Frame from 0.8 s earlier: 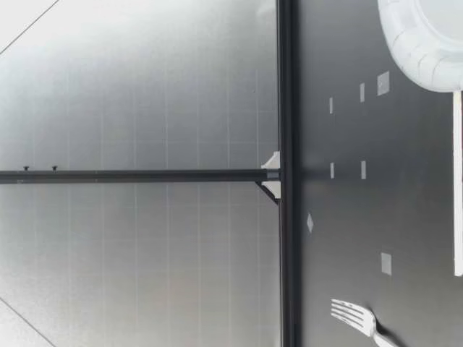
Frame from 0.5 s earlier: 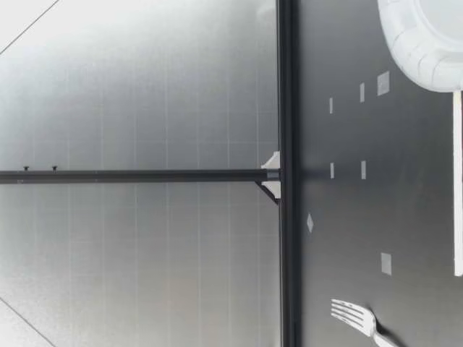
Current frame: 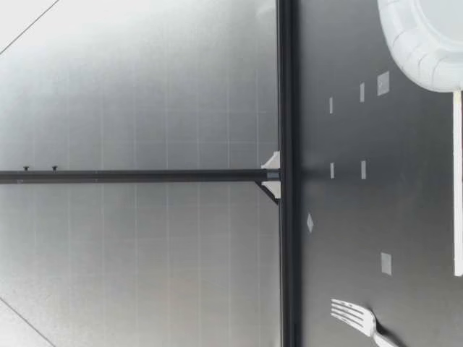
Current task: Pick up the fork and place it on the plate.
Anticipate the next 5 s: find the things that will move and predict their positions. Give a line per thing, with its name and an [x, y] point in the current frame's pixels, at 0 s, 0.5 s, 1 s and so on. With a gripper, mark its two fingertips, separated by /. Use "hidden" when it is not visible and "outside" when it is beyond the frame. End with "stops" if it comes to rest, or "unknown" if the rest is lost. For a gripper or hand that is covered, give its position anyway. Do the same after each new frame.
silver fork: [386, 343] [386, 343] [386, 343] [386, 343] [386, 343] [387, 346] [299, 294] [124, 119] [26, 96] [18, 86] [26, 68]
left gripper: outside outside outside [386, 327]/[370, 335] [384, 322]/[371, 330] [390, 340]/[381, 341] [301, 291]/[294, 285] [112, 108]/[117, 112] [14, 91]/[16, 95] [0, 82]/[1, 86] [0, 64]/[3, 67]
right gripper: outside outside outside outside outside outside outside outside [119, 54]/[130, 61] [101, 45]/[116, 54] [78, 35]/[98, 46]

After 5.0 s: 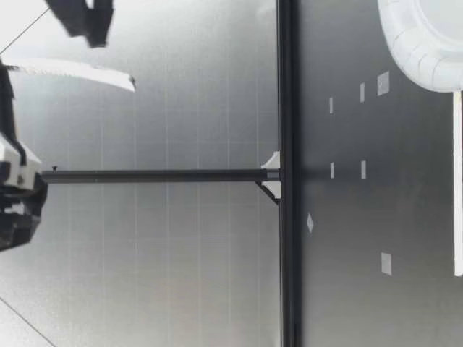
silver fork: [26, 68] [26, 63] [25, 58] [25, 54] hidden hidden hidden hidden hidden hidden hidden
left gripper: [0, 64]/[3, 67] [0, 61]/[2, 64] [0, 58]/[1, 61] [0, 56]/[0, 58] [9, 91]/[21, 98] [18, 127]/[43, 137] [27, 157]/[62, 170] [38, 163]/[71, 174] [39, 170]/[71, 180] [41, 176]/[71, 186] [38, 187]/[69, 195]
right gripper: [78, 35]/[98, 46] [84, 44]/[101, 53] [90, 54]/[103, 61] [96, 64]/[106, 69] outside outside outside outside outside outside outside

